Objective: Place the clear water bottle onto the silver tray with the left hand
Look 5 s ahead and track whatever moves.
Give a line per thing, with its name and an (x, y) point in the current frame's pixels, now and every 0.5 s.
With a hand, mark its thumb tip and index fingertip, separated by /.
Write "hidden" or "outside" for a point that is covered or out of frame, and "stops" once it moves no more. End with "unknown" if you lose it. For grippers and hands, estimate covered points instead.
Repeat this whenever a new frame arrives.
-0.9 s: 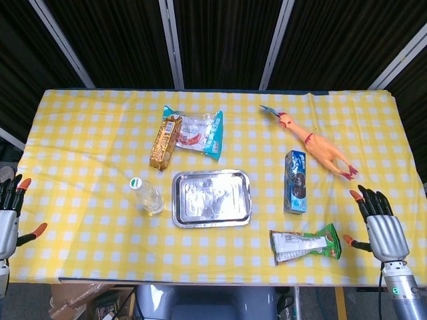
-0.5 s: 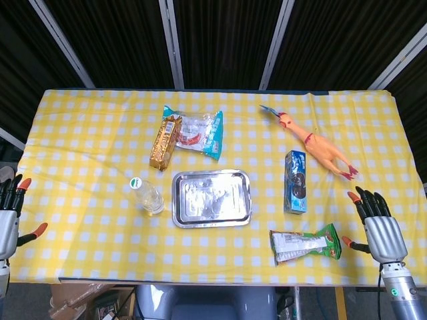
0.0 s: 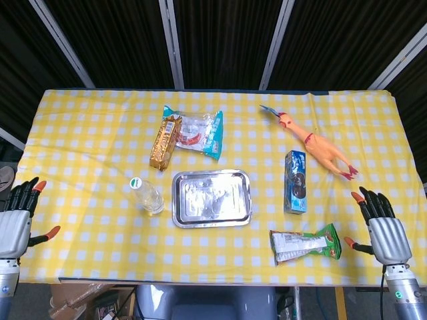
clear water bottle: (148, 196) (148, 196) (149, 196) (152, 197) (148, 197) (159, 194) (190, 189) (199, 183) (182, 179) (179, 172) (173, 176)
left robot hand: (59, 227)/(45, 182) (112, 223)/(103, 178) (149, 217)/(144, 177) (159, 209)/(160, 187) (156, 207)/(157, 187) (167, 205)/(170, 185) (198, 201)/(199, 180) (210, 196)/(212, 174) (192, 193)/(190, 173) (191, 186)/(192, 163) (183, 189)/(183, 167)
right robot hand: (345, 238)/(352, 193) (344, 238)/(350, 193) (343, 238)/(350, 193) (343, 239)/(349, 194) (343, 239)/(349, 194) (343, 239)/(349, 194) (344, 239)/(350, 194) (342, 241)/(347, 195) (341, 242)/(345, 196) (339, 242)/(343, 197) (338, 243)/(341, 197)

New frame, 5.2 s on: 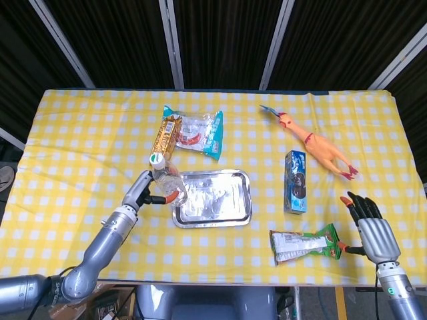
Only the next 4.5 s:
clear water bottle: (169, 181) (191, 186) (197, 188) (166, 183) (157, 184) (168, 185) (196, 188) (206, 187) (207, 193) (210, 195)
left robot hand: (178, 192)/(175, 173) (201, 199)/(202, 179) (206, 199)/(207, 179) (175, 195)/(174, 175) (168, 197)/(167, 175) (178, 197)/(177, 176) (205, 198)/(204, 178) (216, 195)/(215, 177) (217, 204)/(213, 173) (203, 221)/(200, 177)

